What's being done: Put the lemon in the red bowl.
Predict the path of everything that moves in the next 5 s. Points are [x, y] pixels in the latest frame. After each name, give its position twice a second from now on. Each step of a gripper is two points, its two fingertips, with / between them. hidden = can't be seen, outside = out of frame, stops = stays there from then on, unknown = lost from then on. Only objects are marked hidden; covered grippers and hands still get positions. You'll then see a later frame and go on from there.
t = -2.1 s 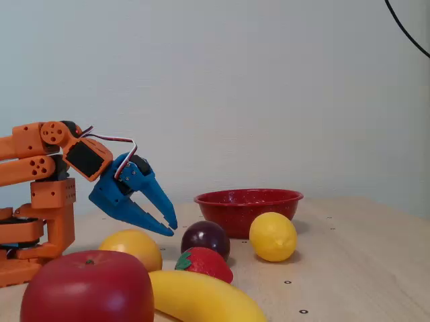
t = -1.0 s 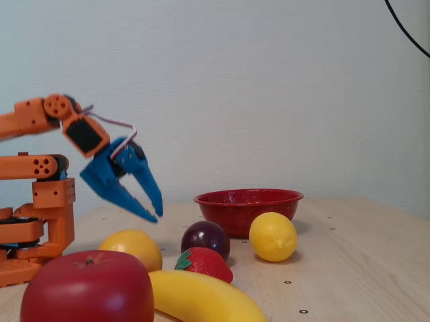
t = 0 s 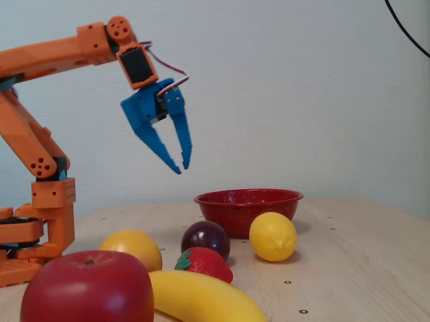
blue gripper: [180, 174]/[186, 168] [203, 177]/[231, 170] [222, 207]/[302, 167] [249, 231]/[340, 180] [254, 248]/[348, 201] [249, 257]/[343, 217] [248, 257]/[334, 231] [248, 259]/[322, 246] [248, 258]/[320, 246] [248, 257]/[310, 250] [250, 254]/[306, 250]

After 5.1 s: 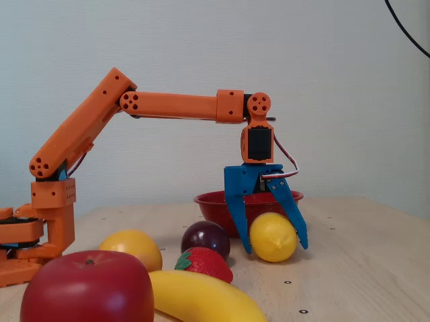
yellow lemon: [273, 237] [257, 213] [259, 136] [252, 124] [248, 129] [249, 164] [253, 200] [259, 207] [259, 209] [253, 210] [252, 210]
blue gripper: [250, 254]/[306, 249] [232, 227]/[289, 227] [241, 158]/[293, 138] [242, 146]/[279, 118] [245, 151]/[270, 118] [246, 185]/[269, 155] [240, 216]/[274, 191] [247, 187]/[268, 171] [248, 157]/[256, 148] [225, 160]/[229, 153] [199, 188]/[203, 180]

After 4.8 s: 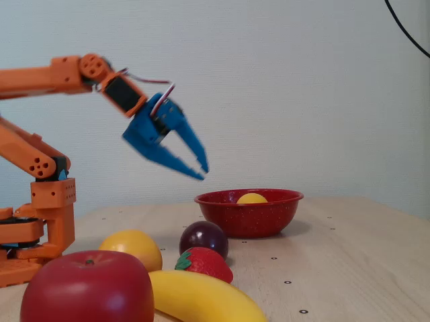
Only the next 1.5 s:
blue gripper: [204, 179]/[208, 172] [192, 201]/[195, 193] [180, 222]/[183, 215] [173, 235]/[176, 228]

